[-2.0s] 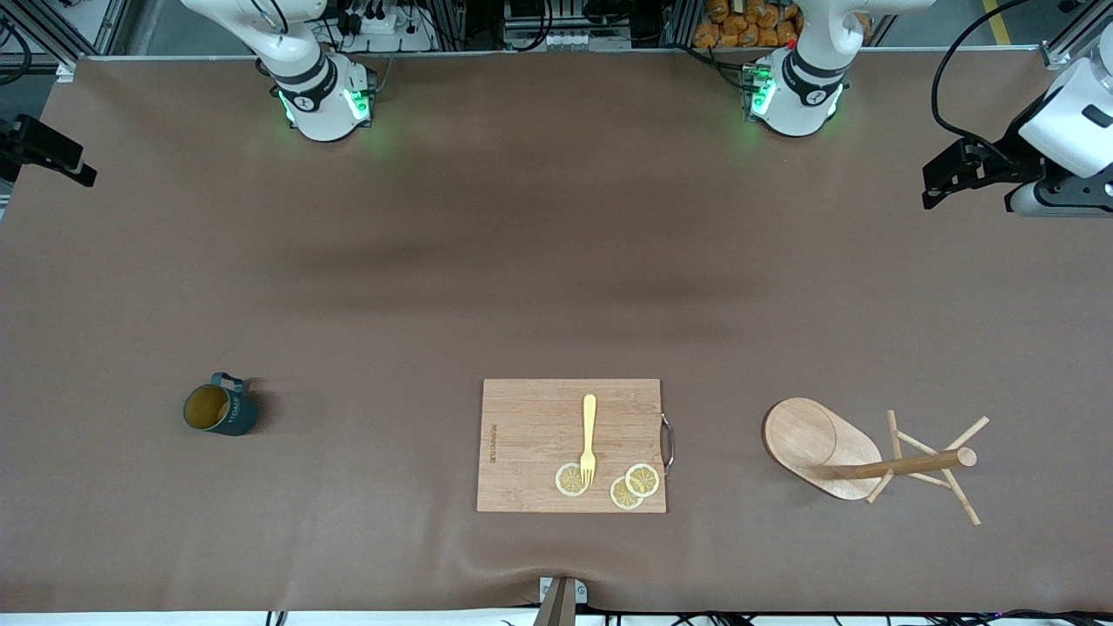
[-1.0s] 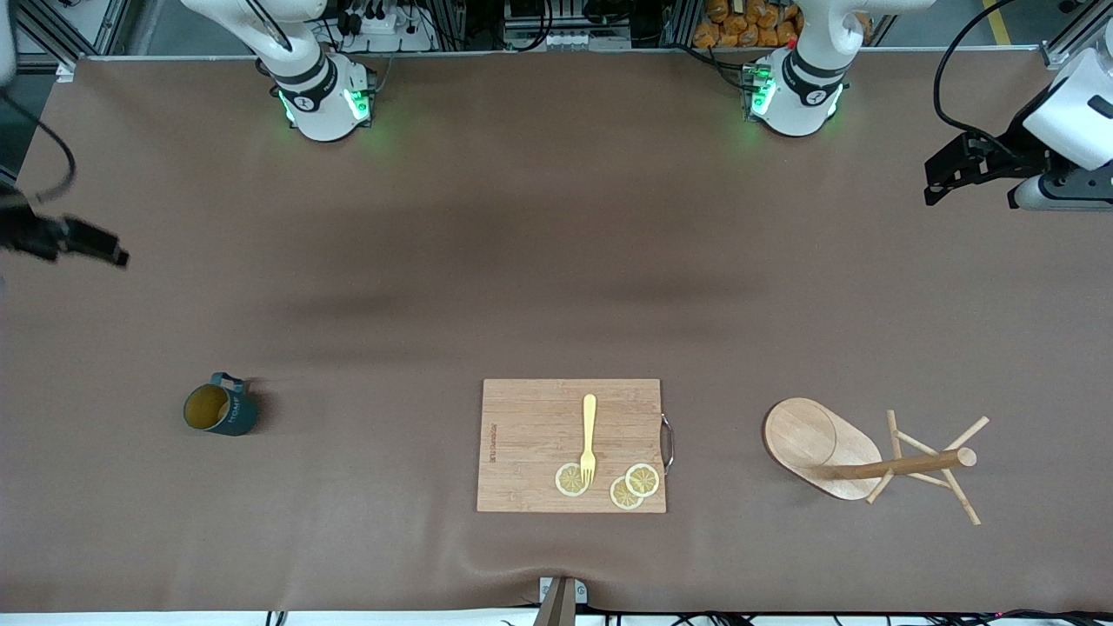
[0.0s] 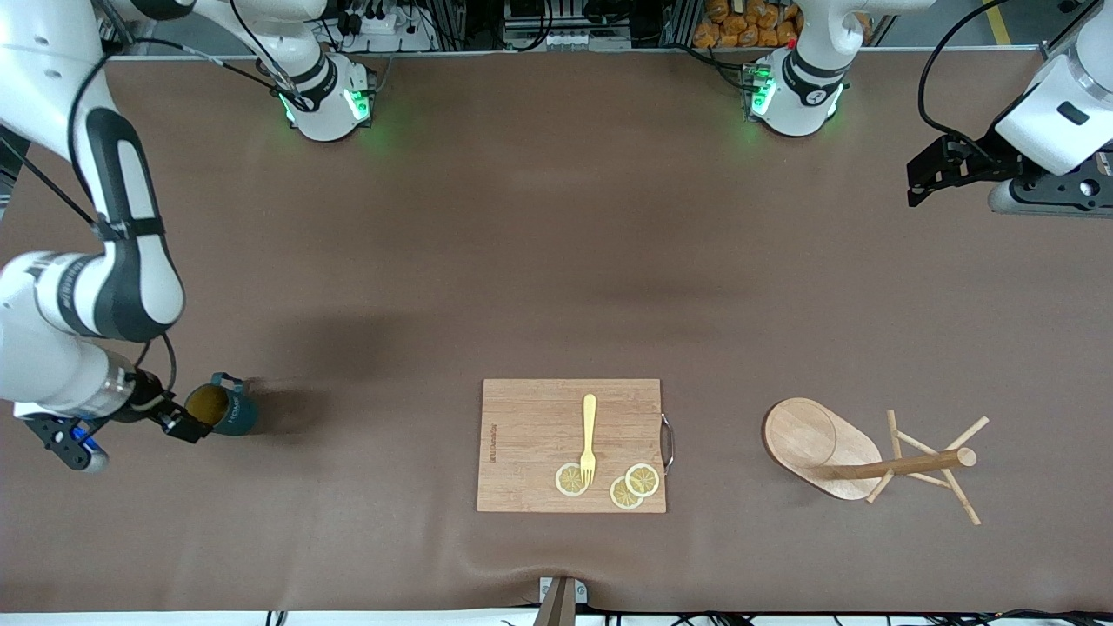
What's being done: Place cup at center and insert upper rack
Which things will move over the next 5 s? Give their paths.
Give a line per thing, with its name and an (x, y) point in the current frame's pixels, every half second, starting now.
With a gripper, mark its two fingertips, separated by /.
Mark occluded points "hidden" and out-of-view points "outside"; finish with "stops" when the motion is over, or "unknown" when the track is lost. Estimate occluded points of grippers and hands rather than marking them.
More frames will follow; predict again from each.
dark teal mug: (221, 407) (221, 407) (221, 407) (222, 409) (236, 414) (305, 416) (452, 377) (525, 324) (589, 277) (591, 270) (583, 275)
robot's right gripper: (166, 400)/(202, 431) (195, 417)/(227, 449) (211, 418)/(242, 449) (222, 423)/(239, 440) (237, 433)/(239, 434) (317, 428)/(319, 429) (461, 385)/(464, 385) (573, 289)/(575, 289) (607, 266)/(609, 265) (610, 260)/(612, 260) (601, 271)/(603, 271)

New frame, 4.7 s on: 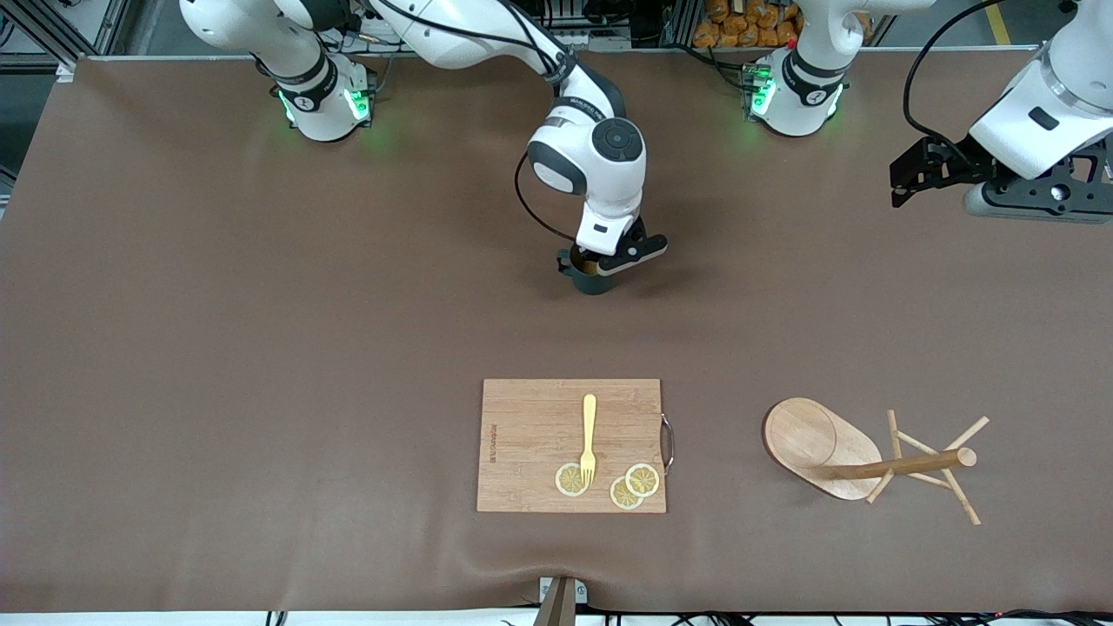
robot's left gripper: (896, 202)/(972, 208) (896, 202)/(971, 208) (896, 202)/(971, 207) (882, 201)/(957, 204) (857, 195)/(931, 194) (776, 179)/(848, 168) (647, 205)/(710, 182) (567, 219)/(620, 191) (512, 233)/(558, 202) (501, 249)/(542, 218) (494, 255)/(533, 226)
robot's right gripper: (607, 263)/(609, 262) (596, 276)/(601, 274) (586, 277)/(622, 264) (583, 258)/(628, 243) (501, 281)/(555, 268) (328, 347)/(388, 337) (169, 349)/(233, 346) (33, 259)/(105, 266) (19, 173)/(87, 186) stops

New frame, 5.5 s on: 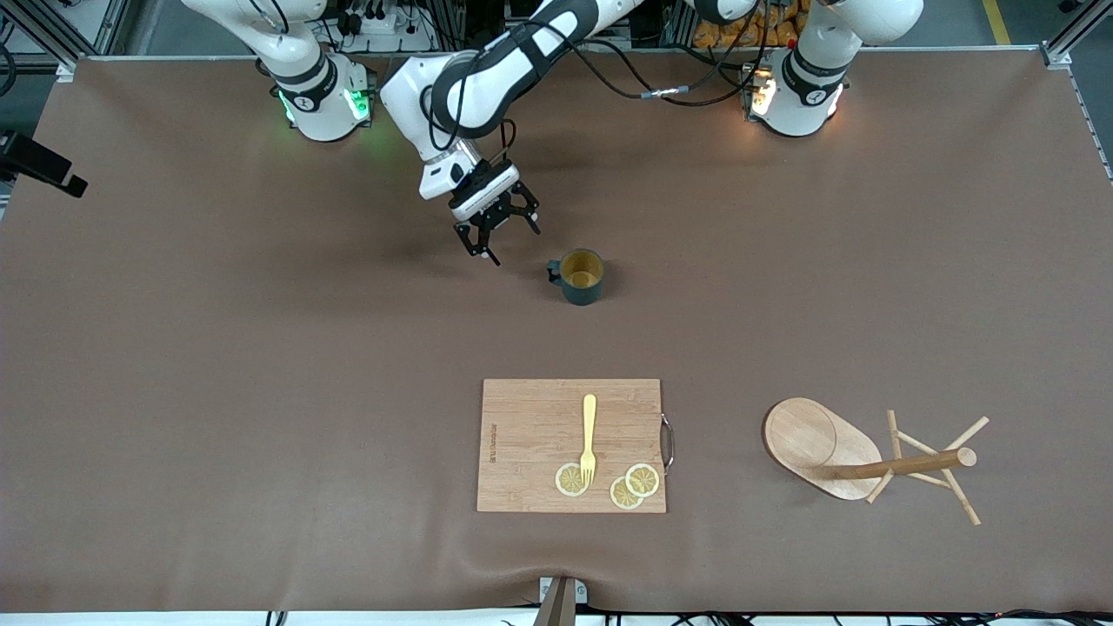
dark teal mug: (579, 277) (579, 277) (579, 277) (579, 277) (581, 278) (582, 283) (585, 282) (584, 279) (578, 275) (567, 265) (554, 250)
robot's left gripper: (498, 261)/(534, 233) (509, 272)/(542, 242) (522, 277)/(551, 246) (537, 280)/(563, 248) (545, 292)/(569, 261) (550, 291)/(567, 269) (556, 286)/(563, 277) (555, 284)/(561, 277) (550, 281)/(555, 274) (537, 269)/(543, 263) (521, 253)/(528, 246)

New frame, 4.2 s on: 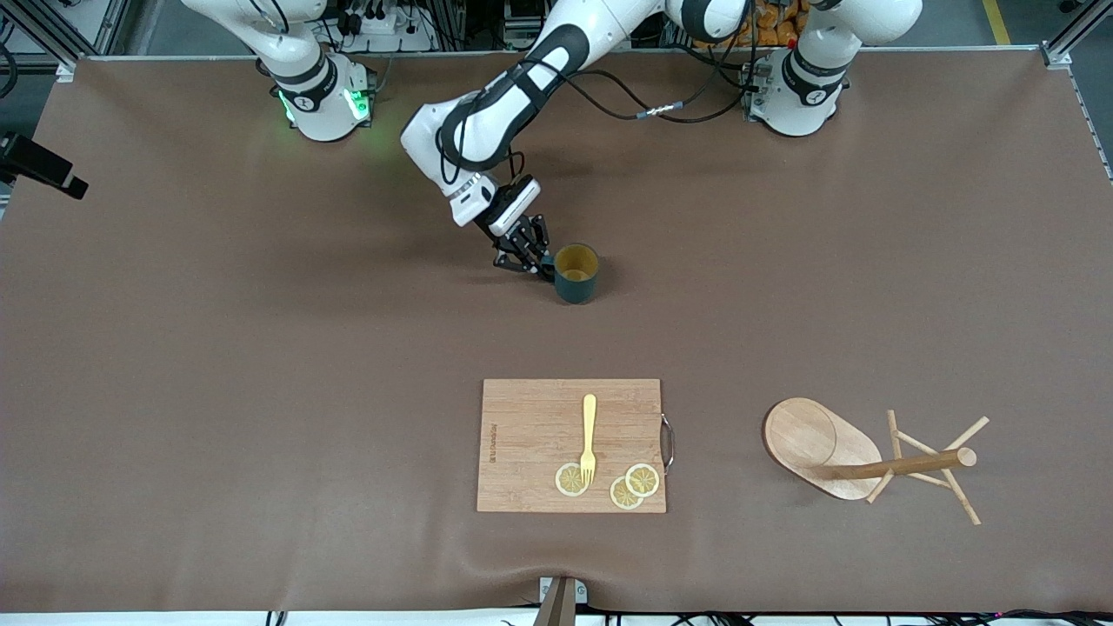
dark teal mug: (574, 273) (561, 258) (548, 245) (543, 243) (548, 247) (557, 250) (582, 258) (612, 268) (658, 284) (689, 290) (719, 299)
robot's left gripper: (545, 276)/(550, 269) (529, 261)/(535, 255) (514, 244)/(521, 236) (501, 242)/(508, 235) (519, 237)/(525, 231) (523, 244)/(529, 238) (557, 233)/(563, 226) (589, 248)/(596, 243) (638, 267)/(646, 263) (670, 267)/(678, 263) (723, 270)/(729, 268)
robot's right gripper: (15, 176)/(81, 192) (15, 176)/(82, 192) (16, 177)/(82, 192) (16, 177)/(83, 192) (17, 177)/(84, 192) (18, 177)/(85, 192) (20, 178)/(86, 193) (20, 179)/(87, 193) (22, 182)/(93, 189) (30, 177)/(101, 179) (25, 190)/(97, 192)

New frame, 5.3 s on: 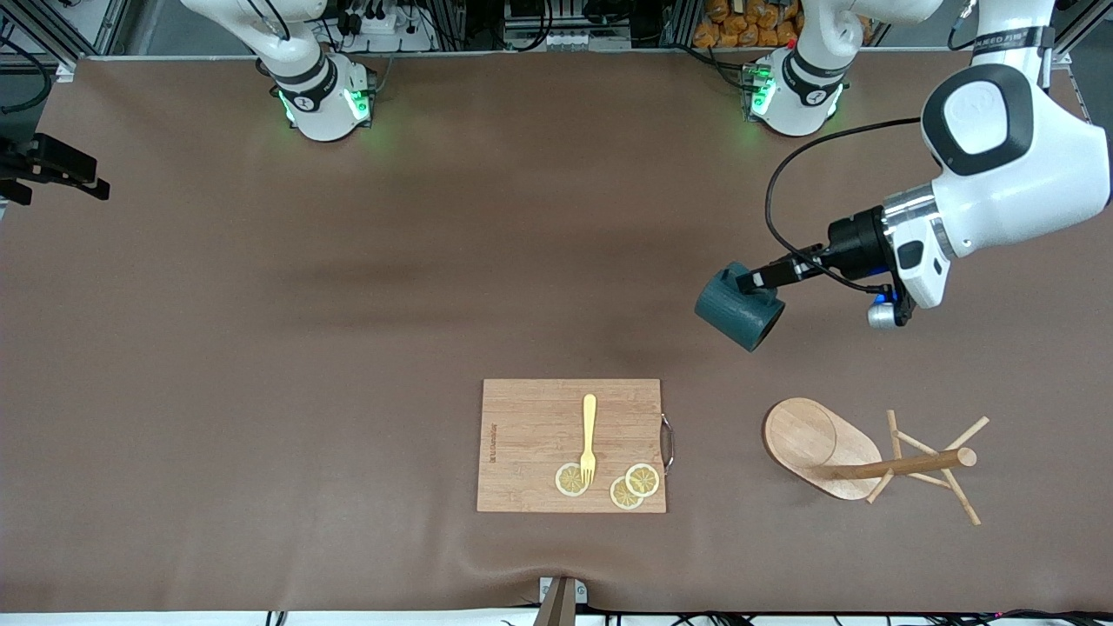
dark teal mug: (739, 306) (760, 337) (812, 363) (830, 379) (849, 396) (862, 406) (872, 412) (881, 418) (885, 422) stops
robot's left gripper: (738, 284)/(743, 281) (763, 315)/(764, 312) (827, 343)/(824, 339) (854, 361)/(849, 357) (888, 375)/(879, 371) (896, 387)/(885, 384) (914, 392)/(902, 389) (915, 395)/(903, 393) (918, 395)/(905, 393) (920, 401)/(908, 399) (930, 401)/(916, 400)

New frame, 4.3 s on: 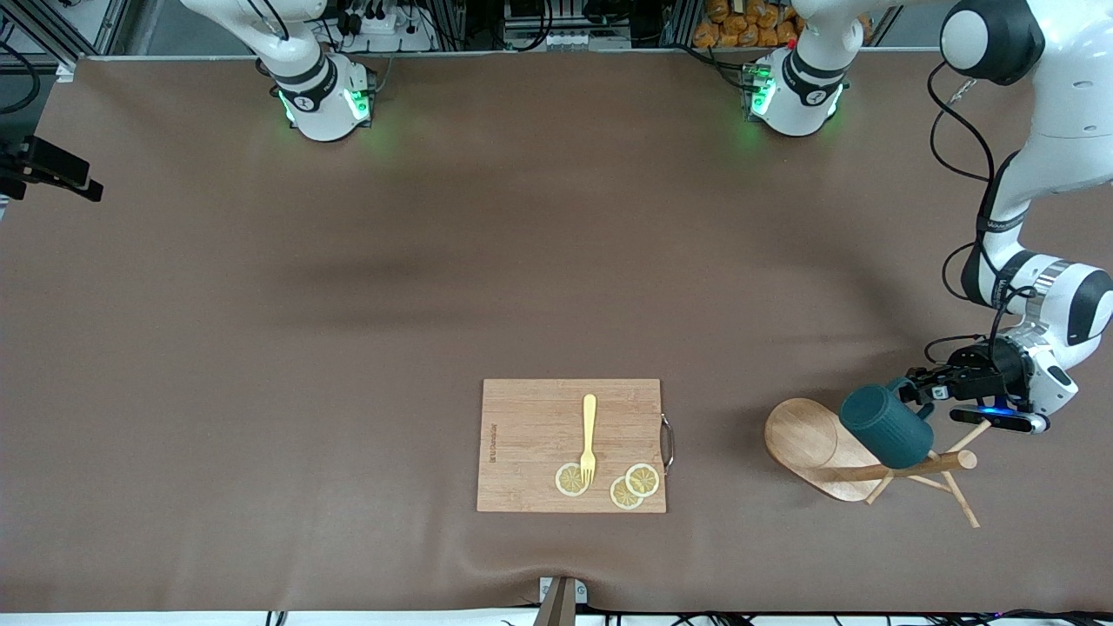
robot's left gripper: (918, 399)/(905, 398) (929, 400)/(915, 399) (928, 401)/(915, 400) (929, 402)/(915, 401) (935, 404)/(921, 403) (935, 405)/(917, 404) (968, 404)/(905, 401) (977, 397)/(913, 394) (997, 377)/(933, 376) (1031, 360)/(962, 360) (1050, 355)/(980, 355)

